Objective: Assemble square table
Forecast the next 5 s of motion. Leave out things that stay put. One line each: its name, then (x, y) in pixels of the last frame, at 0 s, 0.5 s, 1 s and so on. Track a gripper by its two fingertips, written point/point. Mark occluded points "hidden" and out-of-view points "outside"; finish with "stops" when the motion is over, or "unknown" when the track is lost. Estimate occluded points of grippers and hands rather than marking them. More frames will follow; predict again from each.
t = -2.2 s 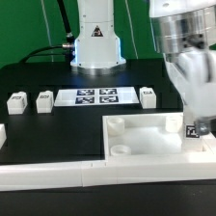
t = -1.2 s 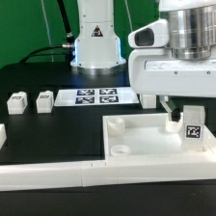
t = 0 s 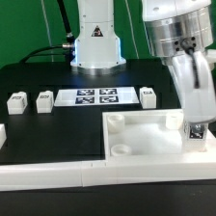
gripper: (195, 120)/(198, 128) (197, 119)/(196, 130) (201, 100)/(203, 117) (202, 95)/(203, 112) (200, 92)/(204, 108) (193, 83)/(207, 94) (186, 88)/(211, 95) (169, 93)/(201, 95) (166, 96)/(201, 94) (146, 98)/(179, 94) (144, 100)/(175, 94)

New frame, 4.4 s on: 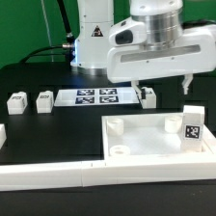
white table leg: (147, 97) (147, 97) (147, 97) (147, 97) (147, 97) (148, 97) (149, 96) (146, 89) (141, 78) (131, 58) (121, 55)
gripper: (148, 97)/(181, 93) (146, 99)/(177, 94) (138, 96)/(166, 92) (139, 96)/(167, 94) (137, 98)/(165, 98) (139, 98)/(164, 97) (145, 98)/(157, 97) (142, 91)/(154, 91) (134, 77)/(148, 76) (119, 63)/(135, 61) (113, 47)/(131, 45)

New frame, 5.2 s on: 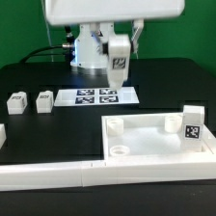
white table leg: (118, 61) (108, 86) (116, 100) (106, 111) (106, 117) (113, 120) (120, 124) (123, 124) (123, 128) (122, 130) (122, 130)
gripper: (108, 56)/(126, 55) (100, 74)/(120, 75) (106, 90)/(125, 89) (84, 98)/(103, 96) (106, 109)/(126, 106) (107, 115)/(127, 113) (109, 114)/(129, 112) (112, 115)/(131, 113) (113, 119)/(132, 117) (109, 121)/(132, 119) (100, 122)/(141, 118)

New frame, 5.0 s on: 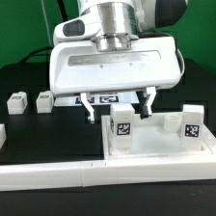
gripper: (100, 122)/(141, 118) (101, 123)/(143, 118) (109, 130)/(150, 120) (106, 128)/(148, 117) (112, 126)/(131, 122) (109, 128)/(127, 126) (112, 125)/(121, 128) (111, 124)/(128, 127) (103, 123)/(143, 121) (103, 126)/(139, 120) (112, 124)/(131, 122)

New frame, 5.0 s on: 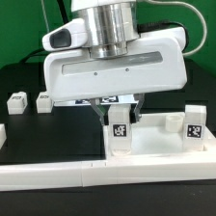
gripper: (112, 124)/(131, 122) (115, 124)/(126, 127) (120, 123)/(124, 128) (110, 120)/(141, 124) (102, 126)/(144, 121) (110, 126)/(138, 122) (114, 123)/(130, 124) (122, 123)/(127, 129) (110, 123)/(135, 129) (98, 126)/(138, 125) (99, 129)/(140, 123)

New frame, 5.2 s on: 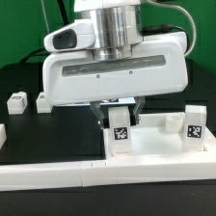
gripper: (105, 128)/(134, 124) (109, 126)/(127, 126) (119, 123)/(127, 128) (124, 123)/(129, 129) (113, 123)/(143, 130) (97, 128)/(140, 125) (105, 128)/(127, 128) (109, 126)/(123, 129) (116, 125)/(118, 131) (115, 123)/(121, 133) (111, 123)/(137, 131)

